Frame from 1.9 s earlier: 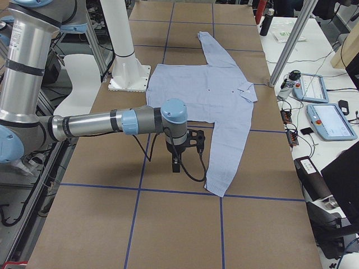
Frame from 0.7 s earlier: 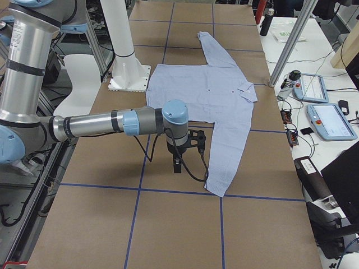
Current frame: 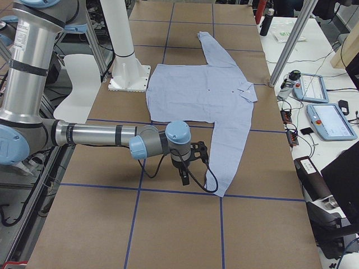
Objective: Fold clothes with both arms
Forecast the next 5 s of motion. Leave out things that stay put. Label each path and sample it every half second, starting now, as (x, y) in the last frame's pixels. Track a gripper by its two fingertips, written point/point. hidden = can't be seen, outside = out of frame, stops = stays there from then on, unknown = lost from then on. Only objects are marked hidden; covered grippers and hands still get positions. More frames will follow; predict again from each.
light blue long-sleeved shirt: (208, 103) (208, 103) (208, 103) (208, 103) (208, 103) (208, 103) (208, 103) (207, 102) (207, 100) (206, 97) (204, 94)
robot's right gripper: (181, 164)/(185, 182) (201, 168)/(208, 183) (203, 173)/(211, 187) (205, 179)/(214, 190) (203, 182)/(212, 192) (203, 184)/(211, 193) (205, 185)/(212, 192) (209, 187)/(209, 188) (215, 171)/(215, 171) (224, 126)/(224, 126) (225, 88)/(225, 88)

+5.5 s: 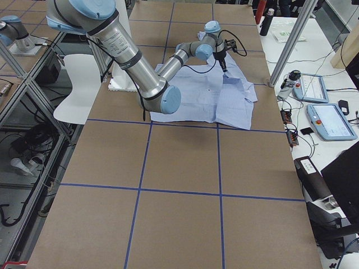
robot's right gripper: (225, 72)/(225, 72) (220, 67)/(220, 68) (219, 60)/(221, 65) (225, 62)/(227, 71) (227, 69)/(227, 79) (226, 75)/(223, 86) (226, 76)/(222, 85) (228, 73)/(225, 79) (226, 62)/(223, 70) (224, 54)/(221, 63) (226, 58)/(225, 67)

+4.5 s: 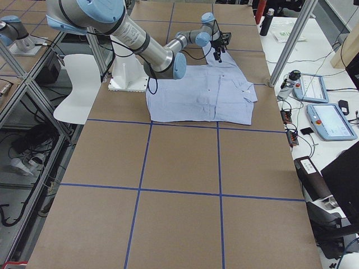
robot's left gripper: outside outside/(210, 0) (212, 9)/(209, 13) (209, 19)/(208, 22) (205, 26)/(205, 29) (201, 31)/(201, 33) (200, 33)/(200, 35) (200, 35)/(200, 36) (199, 34)/(199, 34) (202, 33)/(202, 33) (212, 39)/(212, 39)
robot's right gripper: (224, 54)/(221, 63) (226, 59)/(225, 68) (223, 77)/(225, 87) (215, 105)/(220, 118) (207, 122)/(214, 138) stops

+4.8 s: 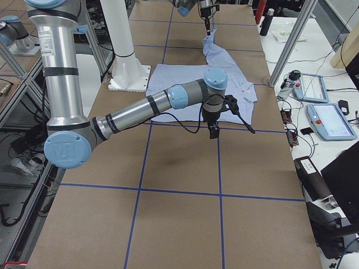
robot's left gripper: (209, 36)/(209, 36) (214, 43)/(214, 43) (221, 49)/(221, 49) (227, 53)/(227, 53) (227, 52)/(227, 52) (226, 58)/(226, 58) (222, 68)/(222, 68) (214, 80)/(215, 81) (214, 80)/(217, 84) (215, 70)/(216, 75) (211, 44)/(208, 48)
robot's right gripper: (206, 122)/(212, 138) (205, 123)/(212, 138) (205, 123)/(211, 138) (205, 123)/(212, 138) (205, 122)/(212, 138) (205, 122)/(212, 138) (205, 122)/(212, 138) (205, 122)/(211, 137) (206, 119)/(211, 135) (216, 101)/(220, 116) (227, 95)/(230, 108)

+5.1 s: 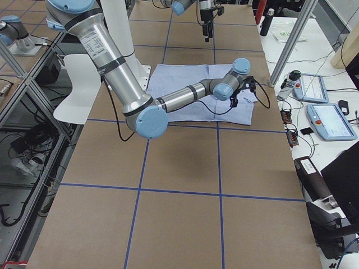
robot's left gripper: (211, 39)/(207, 43) (210, 29)/(205, 32) (209, 27)/(205, 30) (209, 27)/(204, 30) (209, 27)/(204, 31) (209, 27)/(204, 31) (209, 28)/(204, 31) (209, 29)/(204, 32) (209, 30)/(204, 33) (208, 31)/(204, 34) (204, 34)/(200, 38)
robot's right gripper: (229, 93)/(231, 106) (229, 87)/(231, 97) (227, 90)/(229, 97) (225, 93)/(226, 98) (224, 95)/(225, 98) (225, 97)/(225, 97) (229, 93)/(229, 93) (229, 99)/(229, 99) (227, 107)/(227, 107) (226, 106)/(226, 108) (212, 92)/(210, 103)

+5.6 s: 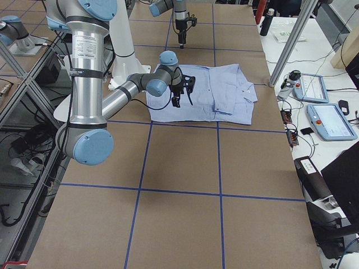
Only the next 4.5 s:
robot's left gripper: (185, 45)/(183, 49) (174, 52)/(172, 56) (166, 58)/(164, 62) (163, 62)/(162, 65) (161, 63)/(160, 66) stops
robot's right gripper: (183, 95)/(179, 107) (170, 100)/(166, 112) (167, 101)/(163, 114) stops

